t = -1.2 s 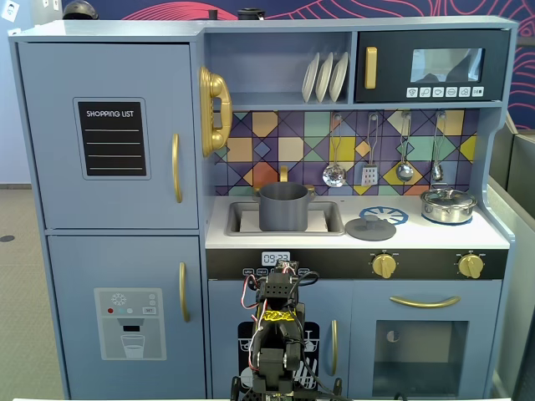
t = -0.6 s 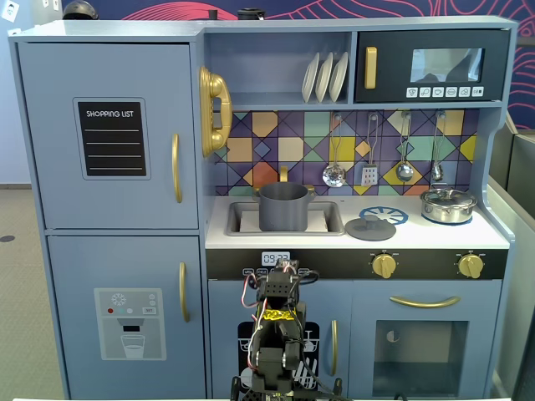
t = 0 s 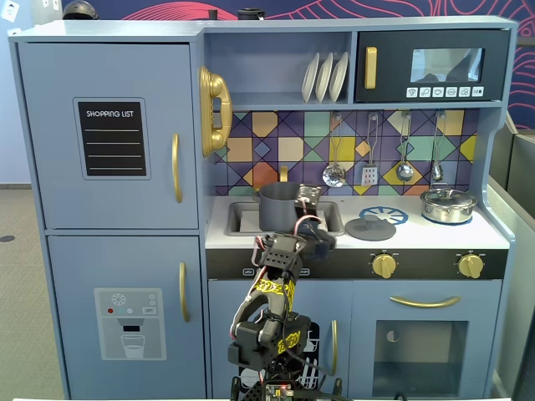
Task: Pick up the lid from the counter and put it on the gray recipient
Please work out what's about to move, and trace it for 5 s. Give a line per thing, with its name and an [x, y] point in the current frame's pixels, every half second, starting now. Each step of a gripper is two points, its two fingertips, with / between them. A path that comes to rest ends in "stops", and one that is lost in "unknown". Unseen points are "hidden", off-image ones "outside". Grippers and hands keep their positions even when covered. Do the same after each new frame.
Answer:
gray pot lid: [370, 228] [370, 228] [370, 228] [370, 228] [370, 228] [372, 228] [374, 225] [358, 203] [323, 177] [307, 181] [291, 185]
black robot gripper: [323, 237]/[312, 236] [346, 232]/[332, 231] [370, 227]/[352, 227] [377, 224]/[359, 224] [380, 223]/[363, 223] [380, 221]/[367, 222] [378, 217]/[369, 218] [362, 195]/[353, 196] [327, 170]/[318, 170] [311, 173]/[302, 173] [295, 176]/[286, 176]

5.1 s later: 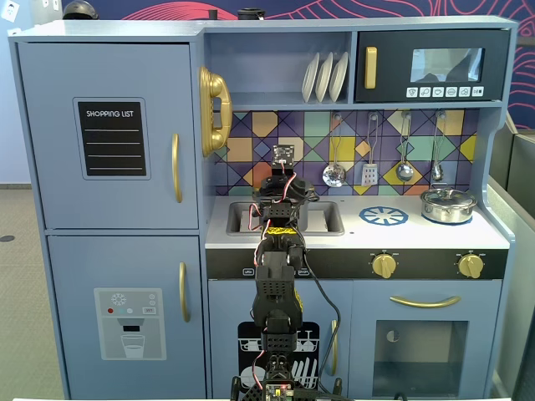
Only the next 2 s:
black robot gripper: [292, 177]/[283, 177] [293, 180]/[281, 180] [293, 185]/[278, 185] [289, 211]/[274, 211] [289, 271]/[278, 271]

